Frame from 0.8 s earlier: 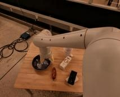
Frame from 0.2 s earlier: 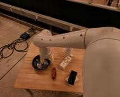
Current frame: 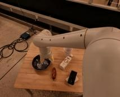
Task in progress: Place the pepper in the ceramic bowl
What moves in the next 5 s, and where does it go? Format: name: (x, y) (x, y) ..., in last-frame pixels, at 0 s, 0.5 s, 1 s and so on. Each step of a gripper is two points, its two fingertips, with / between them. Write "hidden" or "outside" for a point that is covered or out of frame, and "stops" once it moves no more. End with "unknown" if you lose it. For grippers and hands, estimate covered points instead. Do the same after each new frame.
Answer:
red pepper: (54, 74) (54, 74) (54, 74) (54, 74) (54, 74) (54, 74) (54, 74) (54, 74) (54, 74) (54, 72) (54, 71)
robot's right gripper: (43, 64)/(54, 62) (43, 64)/(54, 62) (43, 64)/(54, 62) (43, 64)/(54, 62) (43, 64)/(54, 63) (46, 67)/(57, 66) (47, 73)/(59, 71) (49, 77)/(60, 75) (49, 77)/(60, 75) (52, 76)/(58, 75) (54, 74)/(55, 74)

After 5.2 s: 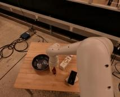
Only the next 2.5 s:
red pepper: (54, 69) (50, 63) (46, 62) (43, 61) (43, 60) (44, 61)
robot's right gripper: (54, 71)/(55, 71) (50, 65)/(51, 65) (46, 64)/(47, 64) (41, 64)/(46, 62) (37, 65)/(48, 60) (37, 65)/(48, 60)

